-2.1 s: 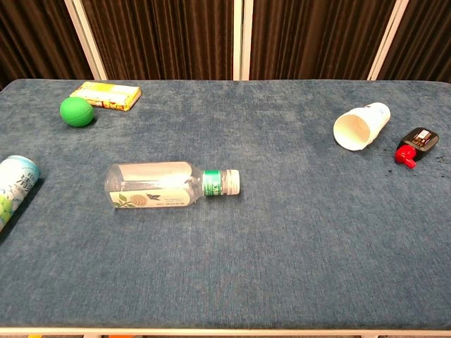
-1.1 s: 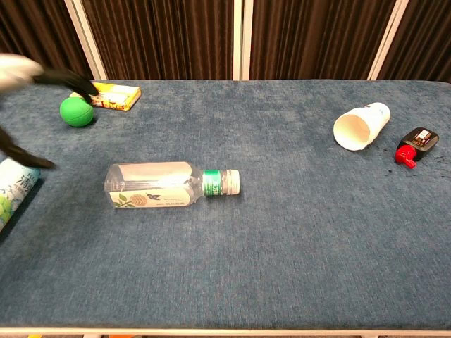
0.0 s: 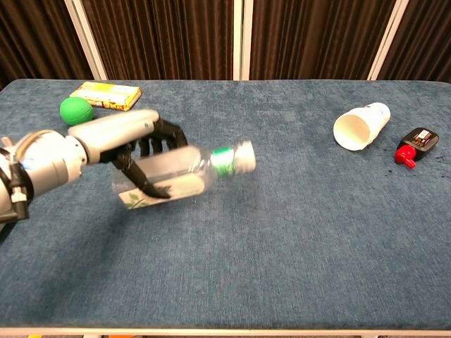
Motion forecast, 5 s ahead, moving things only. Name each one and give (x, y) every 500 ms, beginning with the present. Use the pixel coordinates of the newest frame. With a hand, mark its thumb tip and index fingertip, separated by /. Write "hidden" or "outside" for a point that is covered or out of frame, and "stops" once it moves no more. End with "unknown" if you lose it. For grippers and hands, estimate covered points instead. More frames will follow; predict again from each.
clear plastic tea bottle: (178, 174) (210, 96) (230, 83) (231, 87) (235, 92) (236, 92) (239, 94) (240, 100) stops
white bottle cap: (249, 156) (281, 22) (307, 0) (308, 0) (312, 0) (312, 0) (314, 3) (315, 12) (316, 18) (315, 16) (318, 19)
left robot hand: (169, 196)/(186, 149) (201, 134)/(203, 60) (224, 124)/(222, 43) (225, 127)/(222, 48) (228, 131)/(224, 54) (229, 131)/(226, 54) (232, 135)/(229, 57) (232, 142)/(231, 64) (231, 144)/(231, 68) stops
right robot hand: outside outside outside outside outside (369, 0)/(316, 0) (356, 2)/(304, 0) (350, 6)/(296, 1) (347, 11)/(292, 4) outside (356, 11)/(310, 0)

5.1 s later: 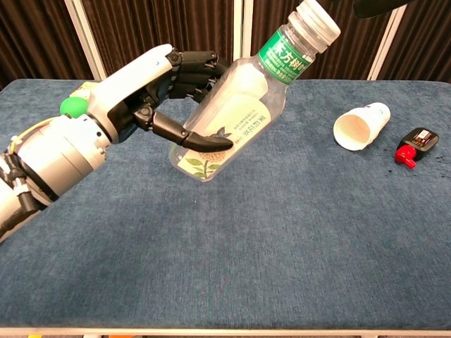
clear plastic tea bottle: (241, 104) (241, 106) (241, 106) (240, 103) (240, 102) (240, 100) (238, 97) (238, 97) (236, 98) (233, 96) (220, 111)
white bottle cap: (319, 20) (321, 23) (321, 23) (322, 19) (324, 19) (323, 15) (320, 8) (317, 8) (313, 6) (306, 2) (324, 2)
left robot hand: (233, 144)/(232, 68) (233, 146)/(233, 71) (232, 147)/(232, 71) (231, 144)/(231, 68) (231, 143)/(231, 67) (231, 142)/(230, 65) (230, 138)/(228, 62) (229, 139)/(228, 63) (229, 139)/(227, 64) (225, 137)/(222, 65) (211, 146)/(212, 81)
right robot hand: (356, 11)/(310, 0) (355, 15)/(297, 7) (358, 8)/(310, 2) (359, 12)/(325, 1) (358, 17)/(313, 4) (353, 16)/(301, 3) (344, 18)/(299, 0) (335, 23)/(298, 0) (327, 22)/(296, 0) (321, 14)/(290, 0) (339, 8)/(310, 0)

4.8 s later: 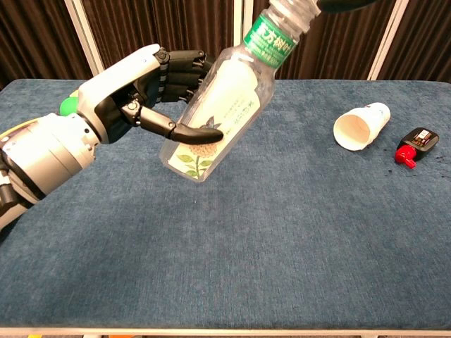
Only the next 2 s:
clear plastic tea bottle: (230, 95) (205, 134) (184, 169) (176, 182) (175, 182)
white bottle cap: (301, 0) (360, 5) (383, 52) (361, 120) (331, 165)
left robot hand: (223, 135)/(219, 66) (194, 163)/(202, 105) (172, 189)/(191, 138) (109, 169)/(130, 106) outside
right robot hand: (319, 5)/(286, 0) (370, 11)/(347, 0) (391, 62)/(370, 41) (368, 130)/(351, 107) (360, 151)/(338, 113)

